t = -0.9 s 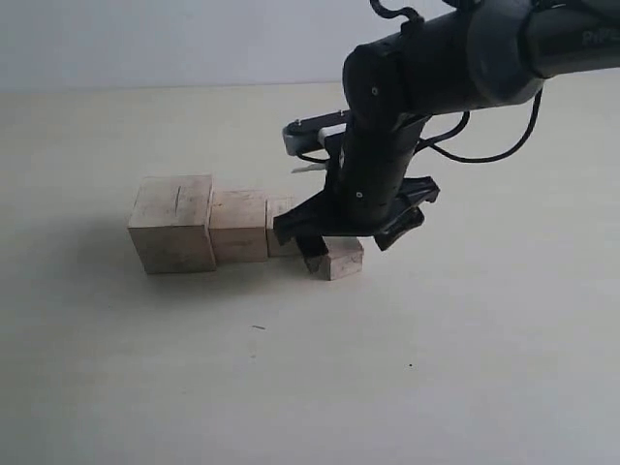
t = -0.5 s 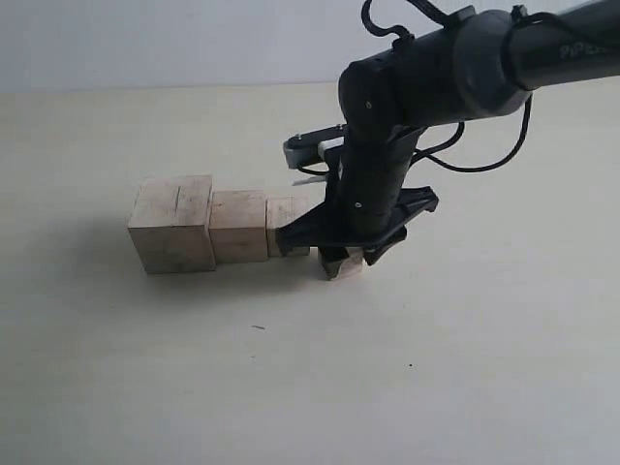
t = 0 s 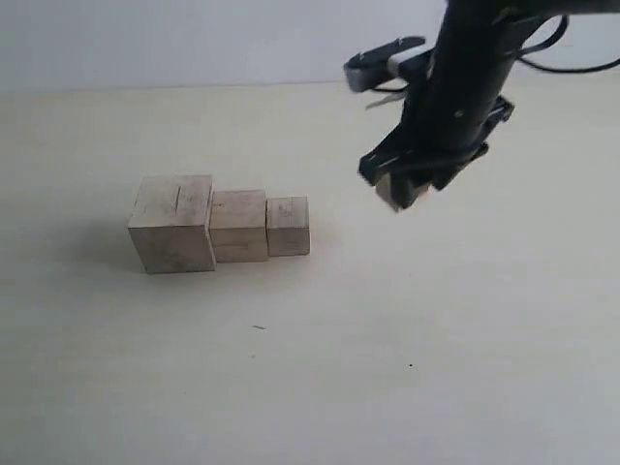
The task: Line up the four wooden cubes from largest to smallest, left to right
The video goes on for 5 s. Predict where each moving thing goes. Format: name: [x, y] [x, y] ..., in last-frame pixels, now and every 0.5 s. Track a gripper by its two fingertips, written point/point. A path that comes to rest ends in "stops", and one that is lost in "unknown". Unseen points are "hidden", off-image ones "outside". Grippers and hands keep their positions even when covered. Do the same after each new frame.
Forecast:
smallest wooden cube: [398, 188] [386, 183] [356, 210] [338, 223] [331, 229] [327, 229] stops
robot's right gripper: [395, 206]/[429, 189] [405, 200]/[407, 172] [378, 230]/[372, 199] [357, 241]/[354, 212] [351, 245]/[349, 216] [344, 240]/[347, 199] [358, 239]/[373, 203] [367, 237]/[395, 210] [349, 233]/[379, 210] [345, 237]/[377, 215] [367, 223]/[398, 197]

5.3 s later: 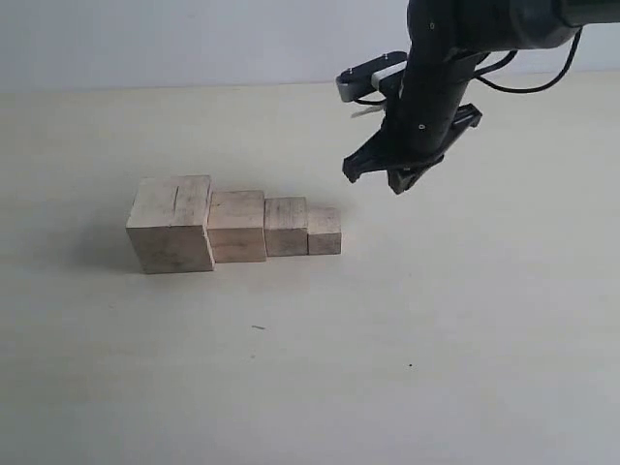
robot's right gripper: [393, 188]/[401, 185] [378, 121]/[378, 121] [428, 83]/[428, 83] [440, 61]/[440, 61] outside outside outside outside outside outside outside

